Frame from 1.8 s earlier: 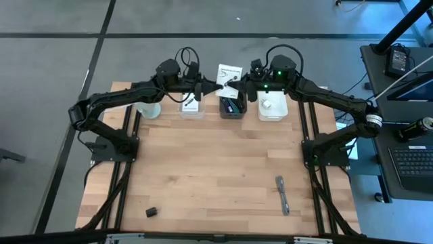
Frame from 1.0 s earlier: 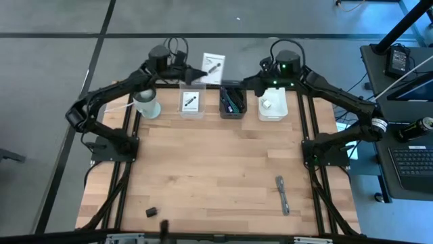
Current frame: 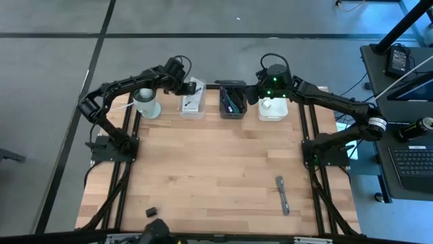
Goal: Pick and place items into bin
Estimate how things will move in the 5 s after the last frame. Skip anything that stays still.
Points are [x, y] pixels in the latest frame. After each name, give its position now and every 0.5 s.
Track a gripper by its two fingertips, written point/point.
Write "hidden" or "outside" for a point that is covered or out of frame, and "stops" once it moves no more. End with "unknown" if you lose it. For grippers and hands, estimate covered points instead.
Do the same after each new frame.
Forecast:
white adapter box: [194, 94] [191, 98] [190, 101] stops
robot's left gripper: [191, 94]/[192, 94] [189, 96]/[190, 96] [189, 97]/[192, 96] [187, 95]/[190, 95] [190, 90]/[193, 90] [193, 85]/[196, 86] [205, 100]/[205, 100] [207, 130]/[207, 130] [189, 139]/[189, 139] [182, 153]/[182, 153] [179, 160]/[179, 160]
robot's right gripper: [241, 91]/[245, 89] [240, 91]/[244, 89] [241, 91]/[244, 89] [240, 92]/[244, 90] [239, 93]/[243, 90] [240, 93]/[244, 91] [248, 108]/[252, 105] [260, 127]/[265, 123] [272, 151]/[278, 148] [277, 171]/[284, 168] [280, 192]/[289, 189]

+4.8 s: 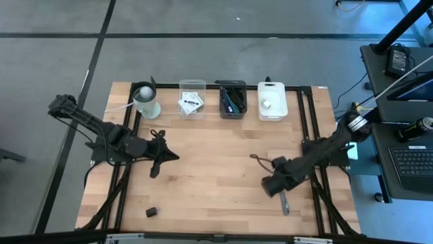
bundled grey cable: [282, 195] hidden hidden hidden [231, 99] stops
robot's left gripper: [179, 158]/[179, 158] [177, 162]/[177, 162] [177, 164]/[177, 164] [179, 156]/[179, 156] [180, 142]/[180, 142] [179, 133]/[179, 133] [179, 132]/[179, 132] [178, 135]/[178, 135] [179, 147]/[179, 147] [183, 159]/[183, 159] [191, 159]/[193, 165]
robot's right gripper: [281, 184]/[289, 182] [280, 201]/[291, 196] [277, 203]/[279, 202] [240, 171]/[240, 171] [221, 100]/[221, 100] [228, 97]/[229, 97] [229, 100]/[230, 99] [229, 99]/[233, 97] [243, 110]/[247, 107] [254, 164]/[257, 162] [260, 180]/[262, 177]

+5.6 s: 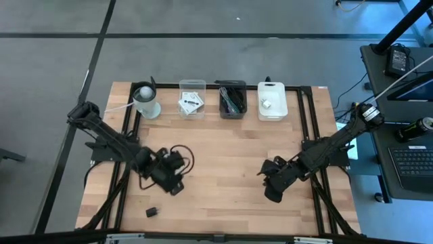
black wall charger: [152, 212] hidden hidden hidden hidden hidden hidden hidden [248, 101] [250, 95] [254, 97]
robot's left gripper: [180, 168]/[183, 176] [158, 196]/[160, 205] [149, 206]/[151, 215] [151, 206]/[153, 214] [151, 205]/[153, 213] [165, 201]/[168, 207] [208, 168]/[210, 175] [243, 113]/[244, 120] [249, 100]/[249, 106] [250, 93]/[252, 95] [256, 95]/[258, 96]
robot's right gripper: [264, 186]/[265, 182] [261, 181]/[262, 177] [259, 177]/[260, 173] [258, 176]/[259, 172] [258, 176]/[259, 172] [258, 176]/[259, 172] [257, 175]/[258, 171] [269, 169]/[271, 166] [264, 143]/[264, 143] [263, 113]/[263, 113] [259, 107]/[266, 98]

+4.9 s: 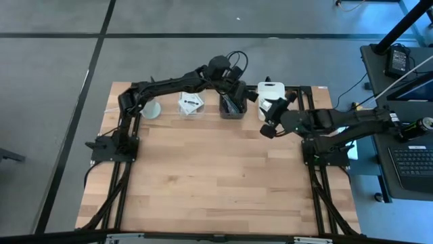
black wall charger: [253, 96] [258, 98] [258, 98] [258, 104] [258, 104] [259, 103] [260, 102] [261, 100] [266, 95] hidden hidden
robot's left gripper: [253, 95]/[255, 97] [259, 97]/[260, 98] [261, 98]/[261, 99] [260, 104]/[260, 104] [260, 103]/[260, 103] [260, 103]/[260, 103] [260, 103]/[260, 104] [256, 93]/[256, 93] [240, 84]/[242, 85] [235, 93]/[239, 97] [225, 81]/[229, 87]
robot's right gripper: [260, 108]/[265, 100] [259, 106]/[271, 89] [251, 109]/[263, 91] [251, 106]/[262, 88] [252, 106]/[262, 91] [253, 105]/[261, 92] [254, 104]/[262, 91] [255, 102]/[264, 90] [262, 96]/[272, 86] [263, 89]/[272, 84] [266, 103]/[275, 96]

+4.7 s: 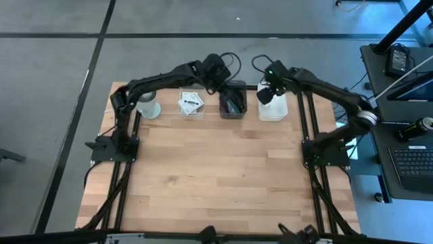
robot's left gripper: [231, 89]/[234, 94] [225, 82]/[230, 88] [226, 88]/[231, 94] [221, 95]/[225, 102] [228, 125]/[229, 127] [213, 140]/[213, 140] [190, 135]/[190, 136] [179, 136]/[179, 136] [171, 133]/[171, 133] [172, 137]/[172, 137] [172, 140]/[172, 141]
robot's right gripper: [265, 94]/[273, 89] [266, 105]/[275, 98] [270, 102]/[279, 94] [263, 100]/[270, 92] [262, 134]/[263, 125] [258, 142]/[258, 142] [254, 137]/[254, 137] [254, 138]/[254, 138] [254, 136]/[254, 136] [255, 137]/[255, 137] [256, 139]/[256, 139]

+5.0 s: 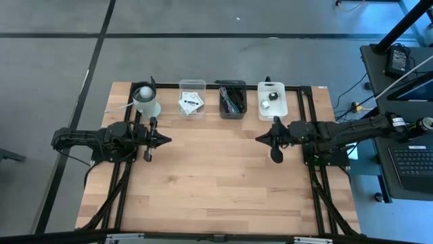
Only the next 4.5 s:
robot's right gripper: [256, 139]/[256, 139] [265, 141]/[265, 141] [277, 138]/[277, 138] [275, 143]/[275, 143] stops

